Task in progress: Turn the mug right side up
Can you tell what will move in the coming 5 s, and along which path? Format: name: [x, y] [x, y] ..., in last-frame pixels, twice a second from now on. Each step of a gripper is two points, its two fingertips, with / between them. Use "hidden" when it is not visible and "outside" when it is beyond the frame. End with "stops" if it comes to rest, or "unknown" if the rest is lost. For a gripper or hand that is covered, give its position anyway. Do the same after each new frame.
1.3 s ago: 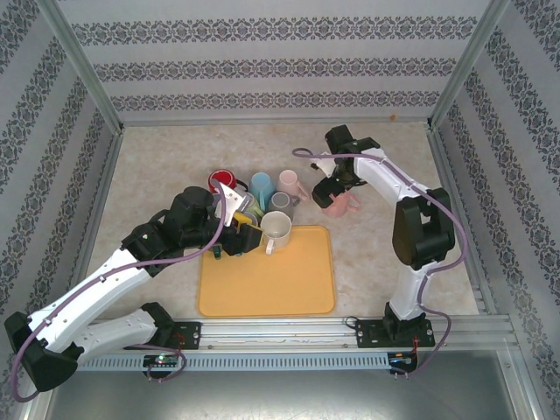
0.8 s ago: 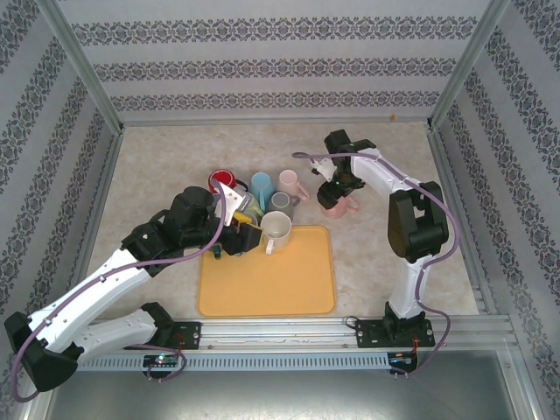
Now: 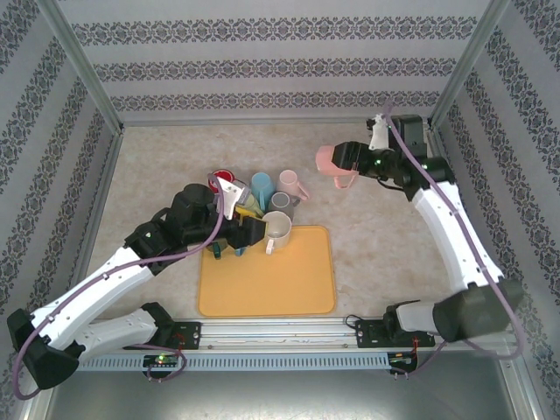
salmon pink mug: [335, 164] [329, 166] [324, 169] [319, 171] [320, 174] [316, 185] [326, 215] [317, 230] [314, 228] stops
robot's left gripper: [255, 217]/[268, 225] [292, 201]/[301, 205] [313, 192]/[315, 195] [314, 188]/[314, 189] [314, 190]/[313, 191] [302, 198]/[304, 200] [315, 235]/[320, 238] [307, 249]/[312, 251] [303, 246]/[308, 247] [303, 244]/[308, 246] [299, 240]/[315, 245]
robot's right gripper: [336, 155]/[354, 161] [337, 146]/[341, 161] [334, 152]/[331, 166] [329, 161]/[326, 175] [330, 162]/[326, 178] [356, 171]/[367, 186] [375, 185]/[402, 196] [372, 189]/[401, 199] [369, 192]/[397, 201] [366, 193]/[393, 202] [364, 194]/[392, 201]

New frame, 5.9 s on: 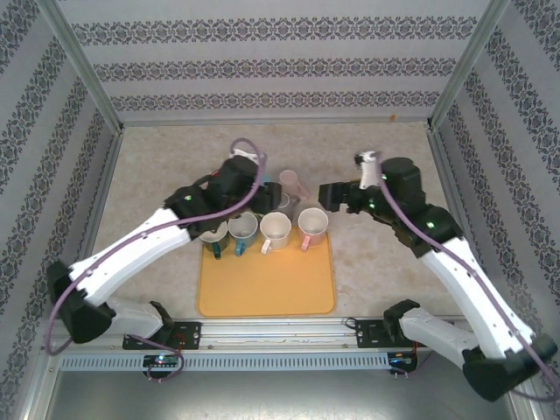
pale pink mug: [291, 185] [291, 185] [291, 185] [291, 185] [292, 184] [302, 167] [313, 147] [315, 155] [307, 160] [299, 165] [292, 170]
robot's left gripper: [259, 188]/[278, 192] [212, 205]/[234, 211] [213, 207]/[235, 217] [214, 206]/[236, 215] [215, 206]/[237, 215] [216, 206]/[238, 215] [233, 207]/[256, 216] [266, 207]/[283, 214] [289, 188]/[293, 198] [295, 185]/[294, 195] [295, 187]/[294, 191]
robot's right gripper: [321, 188]/[350, 184] [286, 184]/[312, 168] [282, 178]/[306, 165] [279, 187]/[301, 176] [283, 188]/[303, 180] [291, 182]/[308, 178] [309, 134]/[326, 138] [317, 149]/[325, 159] [313, 152]/[314, 163] [302, 161]/[302, 171] [302, 165]/[301, 175]

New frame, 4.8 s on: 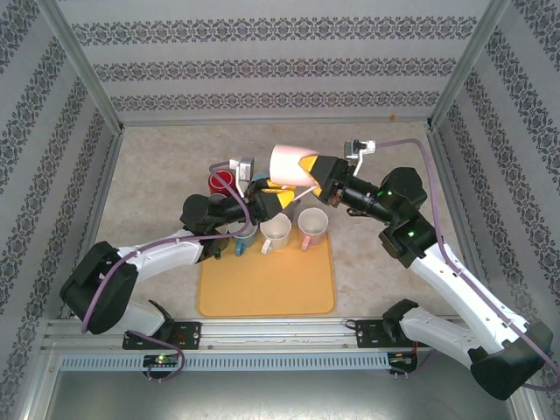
pale pink mug: [294, 168] [289, 172] [274, 191] [245, 230] [223, 258] [221, 260] stops
robot's left gripper: [294, 185]/[293, 193] [294, 190]/[294, 192] [263, 201]/[264, 204] [222, 260]/[226, 262] [211, 275]/[215, 276] [210, 280]/[215, 282] [211, 277]/[215, 279] [206, 275]/[218, 278] [207, 272]/[221, 275] [199, 233]/[217, 235] [200, 217]/[218, 220]
robot's right gripper: [301, 163]/[300, 173] [304, 167]/[303, 178] [334, 173]/[346, 180] [329, 178]/[350, 182] [322, 179]/[343, 183] [318, 182]/[339, 186] [317, 184]/[338, 188] [314, 185]/[336, 189] [288, 192]/[313, 187] [269, 184]/[297, 177] [245, 179]/[274, 174]

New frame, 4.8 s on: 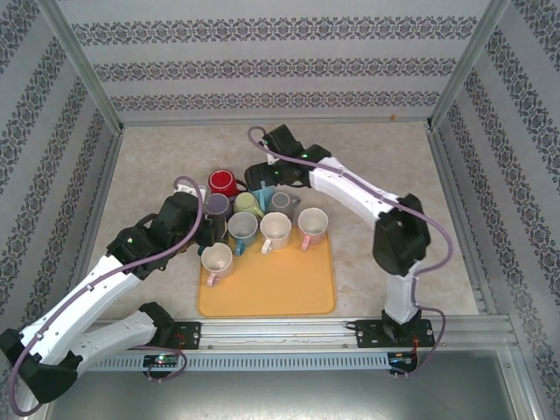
light blue mug: [262, 188] [262, 188] [262, 188] [265, 184] [283, 144] [294, 158] [293, 163] [288, 166] [277, 174] [264, 229] [257, 261]
robot's left gripper: [201, 218]/[220, 221] [199, 214]/[217, 217] [200, 213]/[218, 217] [199, 213]/[217, 216] [212, 215]/[233, 219] [264, 202]/[272, 201] [281, 187]/[280, 185] [284, 185]/[282, 184] [276, 192]/[276, 192] [250, 234]/[253, 236] [243, 286]/[247, 290]
robot's right gripper: [253, 180]/[281, 173] [249, 181]/[278, 177] [251, 186]/[275, 184] [256, 178]/[276, 177] [282, 131]/[303, 134] [300, 153]/[313, 161] [307, 155]/[312, 162] [299, 161]/[301, 168] [298, 166]/[304, 172] [321, 170]/[342, 171] [313, 174]/[338, 174]

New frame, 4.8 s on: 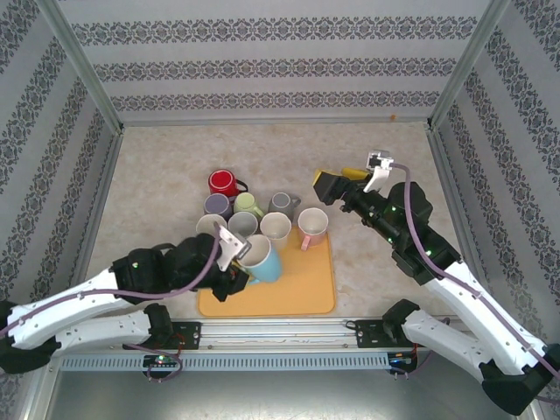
light blue mug: [260, 259] [254, 262] [249, 265] stops
robot's left gripper: [246, 273]/[249, 277] [236, 285]/[240, 288] [237, 284]/[242, 286] [237, 280]/[242, 282] [231, 277]/[242, 281] [234, 276]/[246, 280] [219, 240]/[232, 241] [189, 210]/[204, 212] [181, 208]/[196, 210] stops
robot's right gripper: [317, 171]/[342, 171] [310, 178]/[336, 179] [308, 180]/[335, 182] [307, 184]/[333, 185] [302, 186]/[327, 187] [297, 191]/[322, 190] [273, 189]/[300, 177] [243, 196]/[267, 179] [234, 206]/[256, 191] [237, 207]/[258, 194] [243, 203]/[264, 189]

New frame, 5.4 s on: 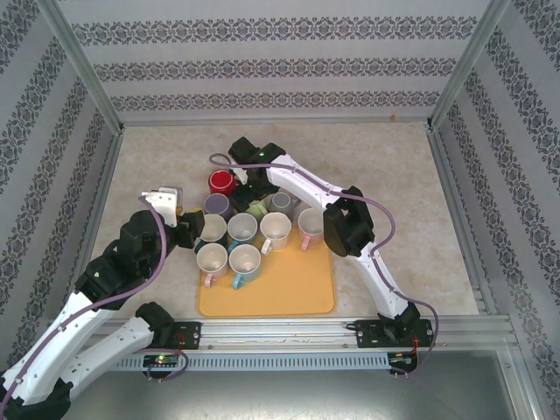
light green mug: [252, 207] [251, 199] [255, 165] [277, 151] [283, 153] [289, 155] [295, 157] [296, 183] [298, 209] [299, 235] [297, 264]
robot's left gripper: [183, 207]/[200, 210] [184, 207]/[201, 209] [191, 208]/[213, 212] [232, 203]/[252, 208] [259, 191]/[270, 194] [265, 184]/[275, 185] [284, 175]/[285, 173] [289, 176]/[288, 175] [275, 190]/[276, 190] [285, 251]/[288, 254] [279, 276]/[283, 280]
robot's right gripper: [243, 206]/[261, 194] [242, 193]/[260, 186] [248, 151]/[268, 147] [280, 137]/[294, 143] [296, 139]/[303, 149] [302, 139]/[307, 150] [306, 144]/[307, 154] [308, 144]/[308, 154] [318, 147]/[322, 158] [337, 162]/[359, 168] [334, 173]/[358, 178]

